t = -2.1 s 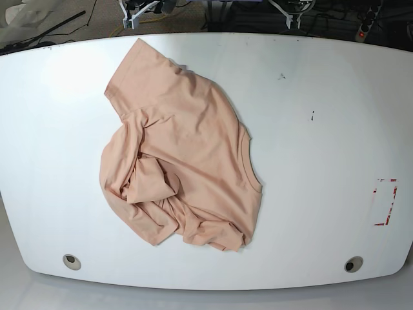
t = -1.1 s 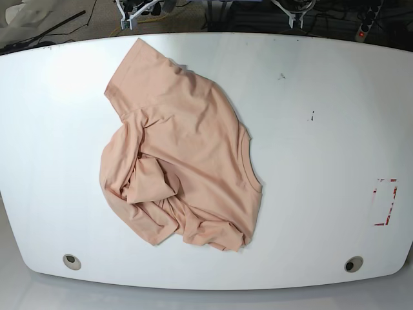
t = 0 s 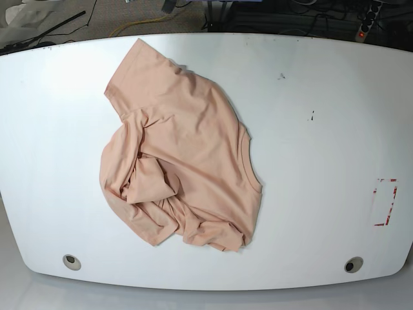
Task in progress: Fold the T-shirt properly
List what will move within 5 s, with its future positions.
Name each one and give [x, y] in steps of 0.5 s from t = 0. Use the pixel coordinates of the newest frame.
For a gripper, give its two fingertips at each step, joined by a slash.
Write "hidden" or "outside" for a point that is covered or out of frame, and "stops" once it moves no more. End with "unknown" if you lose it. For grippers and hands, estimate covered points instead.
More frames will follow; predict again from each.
robot's left gripper: outside [329, 6]/[307, 1] [334, 19]/[305, 10] [334, 33]/[301, 24] [335, 38]/[302, 30] [335, 38]/[302, 30] [339, 42]/[306, 35] [340, 48]/[307, 42] [340, 48]/[307, 41] [341, 53]/[308, 47] [342, 55]/[310, 48]
robot's right gripper: outside outside [127, 14]/[115, 16] [124, 54]/[98, 61] [136, 101]/[111, 116] [175, 129]/[151, 151] [221, 124]/[203, 148] [236, 124]/[219, 146] [251, 123]/[234, 143] [233, 146]/[231, 148] [232, 161]/[231, 162]

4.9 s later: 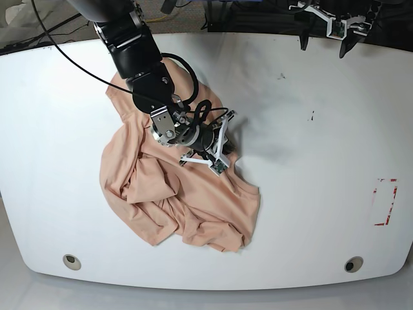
peach T-shirt: [178, 155] [187, 169] [199, 214] [206, 242] [221, 206] stops
robot's left gripper: [342, 55]/[309, 47] [343, 64]/[310, 57] [344, 80]/[310, 73] [345, 105]/[312, 100] [335, 121]/[301, 116] [336, 119]/[302, 114] [336, 117]/[302, 111] [335, 112]/[302, 107] stops
robot's right gripper: [230, 153]/[229, 153] [237, 217]/[236, 218] [224, 299]/[223, 300] outside outside outside [188, 244]/[164, 265] [183, 219]/[163, 235] [175, 222]/[155, 240] [165, 239]/[143, 251] [184, 238]/[162, 252]

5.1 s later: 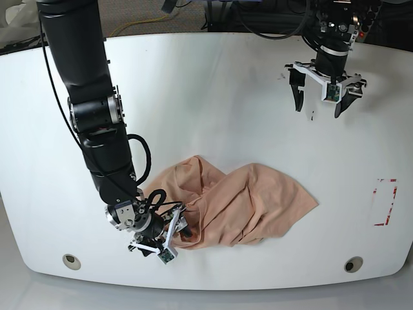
peach T-shirt: [221, 205] [221, 206] [219, 213] [197, 242] [198, 258] [220, 261] [233, 263] [230, 262] [241, 255] [245, 250] [242, 253]
robot's left gripper: [335, 113]/[303, 107] [338, 114]/[305, 108] [339, 125]/[306, 119] [339, 135]/[306, 129] [316, 159]/[281, 150] [309, 175]/[275, 169] [305, 174]/[271, 168] [292, 191]/[260, 186] [251, 194]/[220, 187] [226, 195]/[198, 186] [215, 197]/[213, 196]
robot's right gripper: [185, 239]/[167, 250] [174, 243]/[173, 244] [185, 278]/[184, 279] outside outside outside outside outside outside stops

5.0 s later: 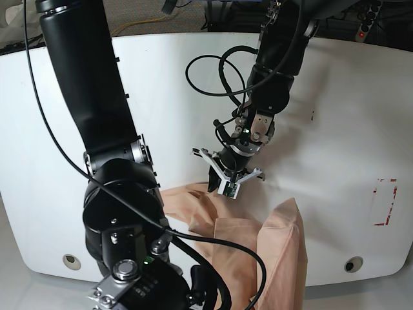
peach T-shirt: [243, 253] [233, 248] [194, 254] [185, 255] [190, 254] [194, 255] [211, 257] [229, 258] [221, 256] [222, 255] [225, 250]
robot's left gripper: [215, 196]/[213, 196] [257, 204]/[255, 204] [279, 203]/[274, 201] [238, 183]/[210, 169] [222, 193]/[194, 182] [224, 202]/[197, 193] [207, 204]/[180, 194] [204, 206]/[177, 196] [187, 202]/[186, 201] [204, 202]/[204, 202] [229, 197]/[229, 197]

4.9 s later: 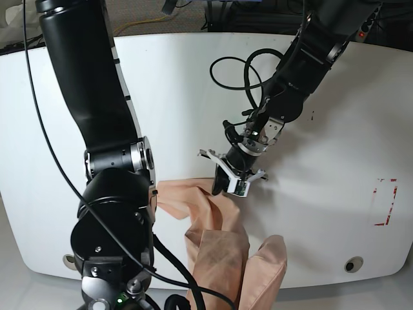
peach T-shirt: [223, 253] [233, 232] [247, 232] [241, 195] [229, 171] [225, 165] stops
robot's left gripper: [223, 199]/[222, 199] [289, 201]/[289, 200] [357, 193]/[356, 192] [343, 158]/[342, 158] [347, 136]/[347, 135] [349, 127]/[348, 127] [348, 129]/[348, 129] [346, 133]/[345, 133] [353, 141]/[344, 138] [383, 156]/[355, 160] [373, 162]/[350, 172]
robot's right gripper: outside outside outside [125, 289]/[123, 290] [95, 199]/[94, 199] [103, 161]/[81, 160] [142, 154]/[114, 164] [178, 165]/[155, 180] [192, 163]/[173, 176] [183, 180]/[183, 181] [182, 188]/[182, 188]

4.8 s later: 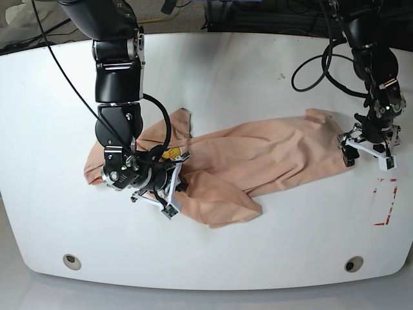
peach T-shirt: [225, 165] [225, 165] [221, 165] [239, 202] [257, 238] [270, 266] [257, 230] [242, 170] [244, 138] [245, 128] [245, 127]
robot's left gripper: [377, 160]/[353, 169] [349, 165]/[325, 171] [329, 165]/[328, 165] [349, 189]/[348, 189] [401, 239]/[400, 240] outside [405, 238]/[403, 238] [372, 145]/[370, 145] [369, 110]/[367, 110] [385, 97]/[368, 91] [383, 96]/[363, 88]
robot's right gripper: [182, 187]/[182, 187] [182, 187]/[182, 188] [181, 196]/[181, 196] [162, 224]/[162, 224] [126, 305]/[125, 305] outside [79, 278]/[78, 279] [94, 171]/[94, 171] [118, 125]/[117, 125] [136, 88]/[130, 90] [140, 90]/[119, 99]

